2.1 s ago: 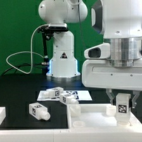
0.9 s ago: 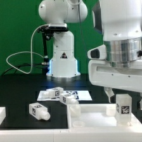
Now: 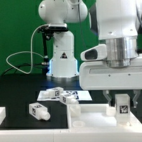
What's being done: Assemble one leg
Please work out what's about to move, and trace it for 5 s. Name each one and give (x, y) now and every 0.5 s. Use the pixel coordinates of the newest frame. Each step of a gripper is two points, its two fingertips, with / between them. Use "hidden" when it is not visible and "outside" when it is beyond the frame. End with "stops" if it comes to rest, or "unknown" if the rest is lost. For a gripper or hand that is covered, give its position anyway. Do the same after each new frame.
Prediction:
gripper: (112, 106)/(133, 106) (118, 106)/(126, 108) (119, 106)/(123, 109) (114, 105)/(137, 108) (113, 107)/(140, 106) (119, 107)/(132, 107) (123, 105)/(131, 108) (125, 107)/(130, 110) (119, 106)/outside (112, 109)/(140, 110) (119, 109)/(131, 111)

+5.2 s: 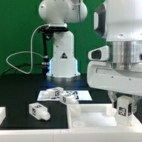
gripper: (119, 109)/(130, 111) (120, 108)/(124, 112) (118, 106)/(135, 113) (115, 108)/(139, 113) (112, 111)/(139, 111) (120, 111)/(131, 112) (123, 110)/(130, 113) (124, 111)/(131, 114) (117, 110)/(141, 114) (114, 112)/(141, 112) (119, 112)/(132, 113)

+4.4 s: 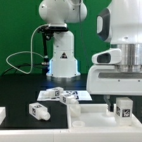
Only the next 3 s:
gripper: (114, 112)/(141, 112) (118, 112)/(134, 113) (120, 111)/(131, 113) (120, 111)/(130, 114) (121, 111)/(128, 114) (125, 111)/(126, 115) (126, 109)/(127, 116)

